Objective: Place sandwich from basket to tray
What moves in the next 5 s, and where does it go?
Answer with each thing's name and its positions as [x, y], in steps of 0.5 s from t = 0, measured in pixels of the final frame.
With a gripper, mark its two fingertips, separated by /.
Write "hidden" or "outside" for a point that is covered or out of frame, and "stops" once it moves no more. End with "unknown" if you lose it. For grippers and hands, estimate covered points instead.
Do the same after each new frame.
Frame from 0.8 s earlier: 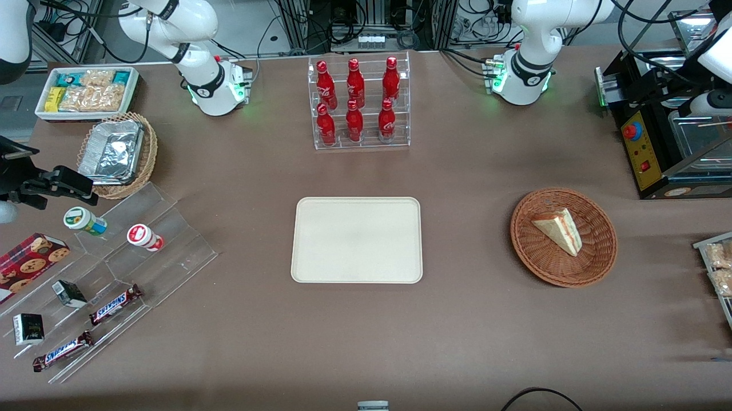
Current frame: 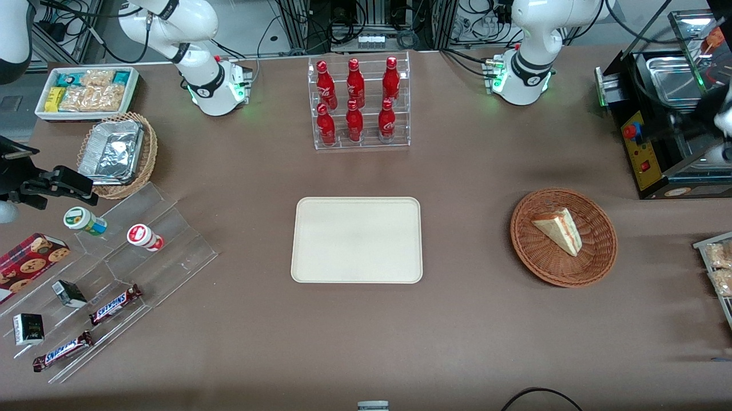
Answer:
triangular sandwich: [560, 231] [560, 231] [560, 231] [560, 231] [560, 231] [562, 230] [567, 227] [571, 225] [541, 218] [484, 214] [436, 224]
gripper: [639, 140]/[683, 135] [635, 192]/[667, 175] [595, 220]/[613, 195] [570, 227]/[585, 202] [564, 230]/[578, 205] [554, 232]/[569, 207] [553, 229]/[563, 211] [559, 219]/[562, 214] [553, 203]/[559, 197] [469, 188]/[476, 185] [411, 207]/[418, 205]

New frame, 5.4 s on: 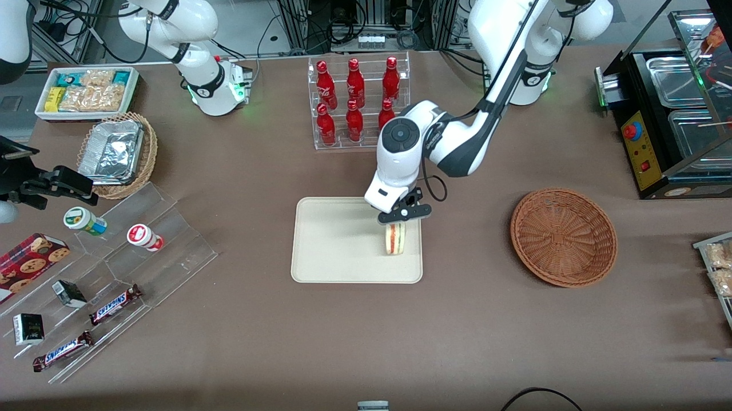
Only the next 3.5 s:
gripper: [392, 212]/[398, 210] [387, 217]/[394, 216] [383, 221]/[400, 218] [394, 235]/[427, 226] [463, 220]/[499, 204] [521, 173]/[561, 159] [550, 142]/[593, 133] [588, 130]/[632, 120]

